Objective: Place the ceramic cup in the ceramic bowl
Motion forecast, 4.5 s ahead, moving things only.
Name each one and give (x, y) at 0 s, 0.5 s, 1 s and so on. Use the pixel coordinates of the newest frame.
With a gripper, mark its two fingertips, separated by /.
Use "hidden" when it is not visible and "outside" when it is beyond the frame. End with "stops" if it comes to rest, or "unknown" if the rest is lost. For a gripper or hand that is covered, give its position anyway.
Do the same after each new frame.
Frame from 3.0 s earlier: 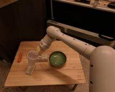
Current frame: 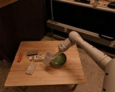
pale ceramic cup: (49, 58) (50, 59) (54, 54) (56, 52) (58, 52) (58, 54) (59, 55) (59, 56) (58, 56) (57, 57)
robot's right gripper: (54, 56)/(54, 56) (56, 56)/(55, 56) (58, 53)/(58, 53) (61, 51)/(60, 51) (63, 51)/(62, 50) (63, 52)/(62, 52) (63, 54)/(63, 53) (64, 55)/(61, 54) (67, 56)/(59, 54) (67, 56)/(58, 54)

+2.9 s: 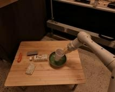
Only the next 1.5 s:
pale ceramic cup: (59, 55) (59, 56) (59, 56) (57, 57)
robot's right gripper: (63, 53)/(63, 53) (64, 55)/(61, 54) (66, 55)/(59, 54) (67, 56)/(58, 54)

